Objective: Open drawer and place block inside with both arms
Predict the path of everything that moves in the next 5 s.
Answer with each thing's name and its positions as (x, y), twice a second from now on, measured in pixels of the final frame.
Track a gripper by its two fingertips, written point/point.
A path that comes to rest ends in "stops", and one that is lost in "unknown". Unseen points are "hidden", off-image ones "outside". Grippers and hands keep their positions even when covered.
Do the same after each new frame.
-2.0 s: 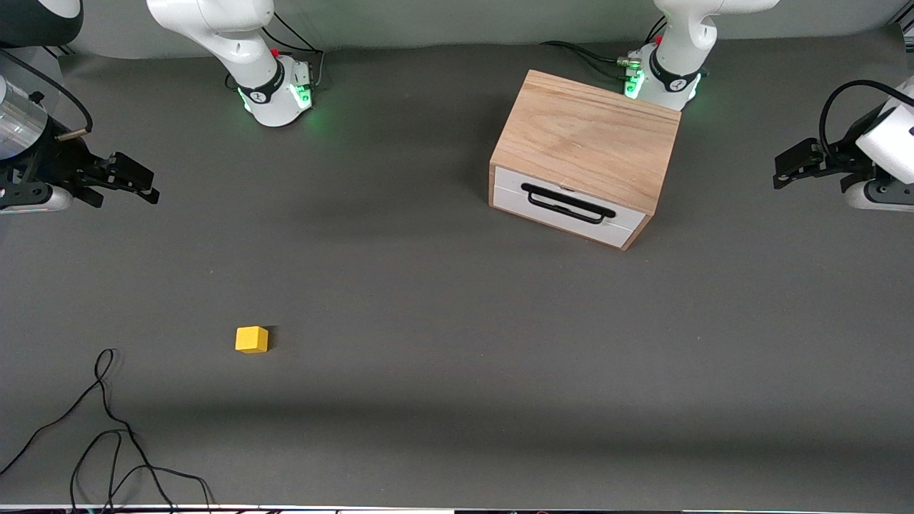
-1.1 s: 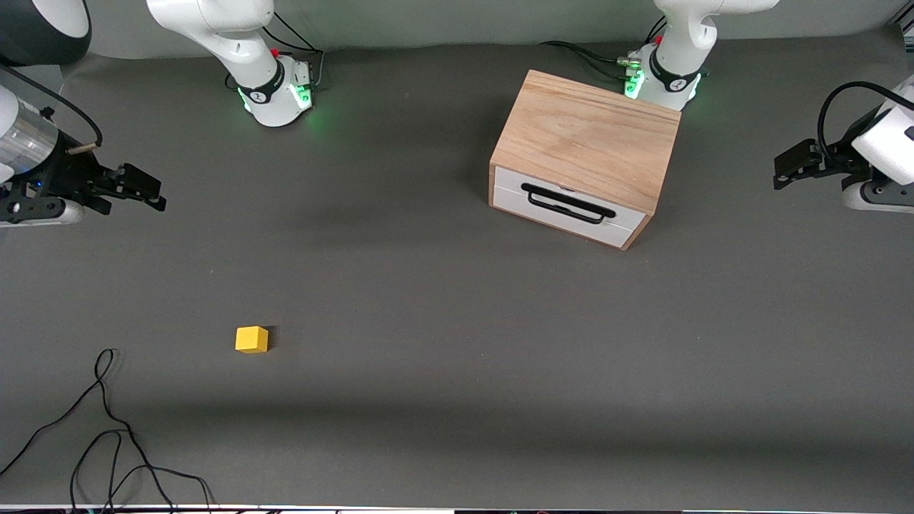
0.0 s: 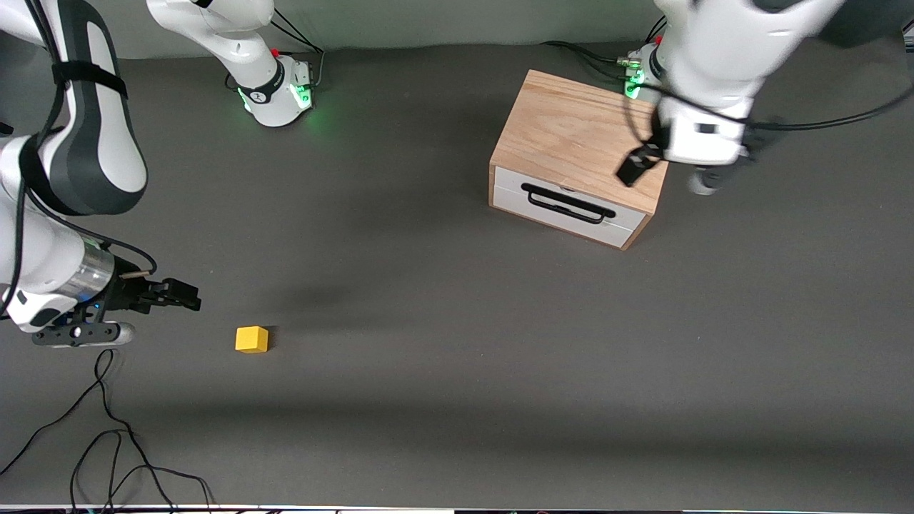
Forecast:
white-fronted wooden drawer with black handle: (580, 176) (580, 176) (580, 176) (580, 176) (580, 176) (580, 176) (578, 180) (571, 195) (566, 208) (564, 213) (558, 226)
robot's left gripper: (629, 182)/(671, 148) (570, 195)/(595, 151) (555, 233)/(576, 192) (551, 237)/(569, 199) (553, 241)/(571, 204) (551, 246)/(568, 210) (550, 254)/(567, 218) (541, 273)/(558, 236) (534, 290)/(551, 253) (532, 296)/(548, 258) (527, 311)/(542, 273)
robot's right gripper: (151, 308)/(197, 306) (170, 327)/(214, 325) (202, 349)/(242, 348) (224, 354)/(262, 352) (229, 350)/(266, 348) (235, 344)/(271, 343) (237, 344)/(270, 343) stops

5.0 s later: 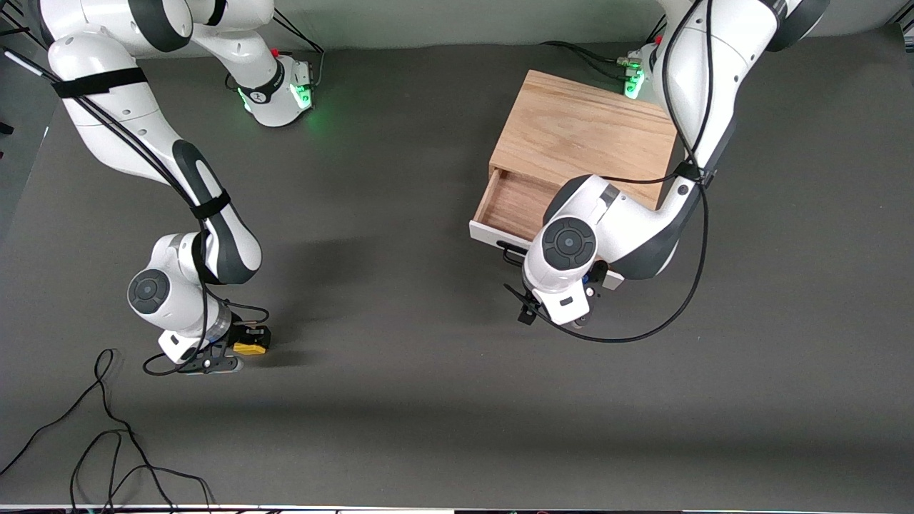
yellow block: (249, 341) (249, 342) (241, 344) (222, 333) (277, 284) (380, 245) (494, 210) (530, 215) (535, 221) stops
robot's left gripper: (527, 311)/(542, 273) (523, 318)/(538, 280) (531, 342)/(545, 300) (649, 306)/(671, 259) (777, 235)/(818, 200) (783, 204)/(835, 184) (791, 203)/(851, 196) (792, 200)/(855, 200) (779, 207)/(842, 209) (780, 205)/(843, 208) (781, 199)/(843, 204)
robot's right gripper: (243, 347)/(264, 345) (243, 348)/(264, 346) (237, 351)/(258, 350) (215, 339)/(240, 337) (261, 290)/(291, 291) (382, 228)/(412, 235) (482, 210)/(508, 217) (516, 216)/(540, 223) (522, 220)/(545, 228) stops

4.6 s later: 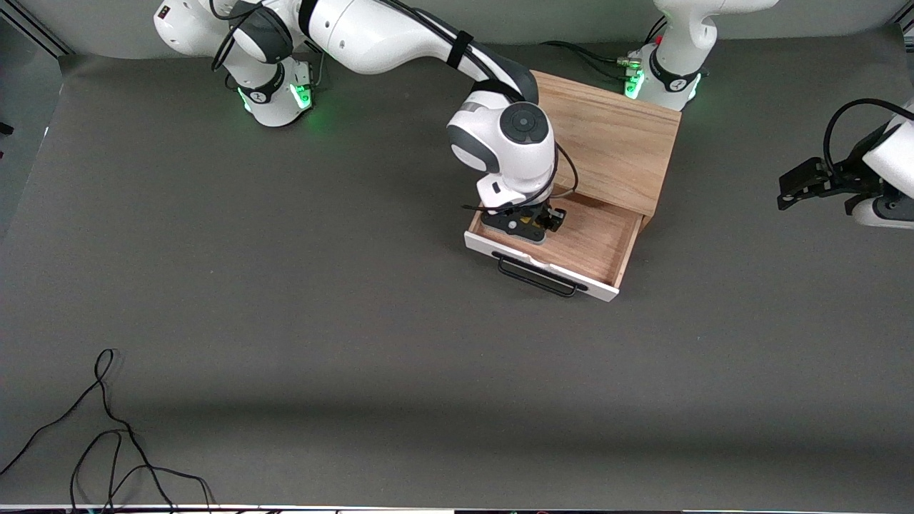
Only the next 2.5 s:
robot's right gripper: (520, 224)/(542, 232) (515, 221)/(554, 233) (490, 220)/(532, 236) (381, 251)/(429, 265) (204, 254)/(251, 266) (111, 217)/(161, 218)

